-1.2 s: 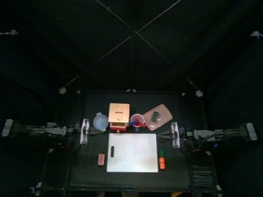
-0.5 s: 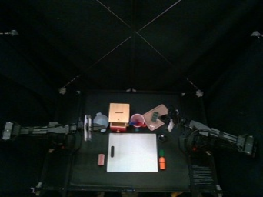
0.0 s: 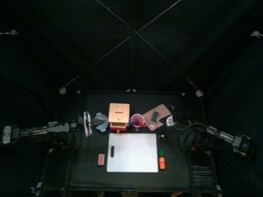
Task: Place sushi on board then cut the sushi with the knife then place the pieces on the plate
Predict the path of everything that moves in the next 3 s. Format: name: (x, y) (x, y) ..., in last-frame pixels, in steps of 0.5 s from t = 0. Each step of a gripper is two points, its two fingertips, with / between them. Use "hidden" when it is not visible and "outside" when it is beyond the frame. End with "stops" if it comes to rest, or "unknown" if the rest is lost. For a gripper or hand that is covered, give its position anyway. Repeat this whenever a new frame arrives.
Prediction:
right gripper: (159, 121)/(159, 119) (158, 120)/(156, 116) (158, 120)/(153, 114) (158, 120)/(152, 115) (158, 119)/(151, 116) (157, 118)/(152, 116) (159, 117)/(154, 116)

